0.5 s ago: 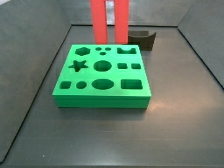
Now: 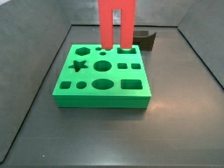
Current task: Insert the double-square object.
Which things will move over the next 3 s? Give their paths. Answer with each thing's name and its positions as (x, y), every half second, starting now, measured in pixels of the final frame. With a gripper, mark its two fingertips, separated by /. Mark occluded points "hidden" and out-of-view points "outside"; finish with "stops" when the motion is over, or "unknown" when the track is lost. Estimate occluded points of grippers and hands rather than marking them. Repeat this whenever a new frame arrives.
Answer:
red double-square peg: (117, 11) (121, 19) (128, 27) (133, 32) (137, 35) (137, 44) (137, 49)
robot gripper: outside (107, 8)/(143, 10) (113, 15)/(146, 17) (119, 22)/(151, 24) (123, 27)/(154, 28) (122, 37)/(153, 38) (122, 43)/(152, 45)

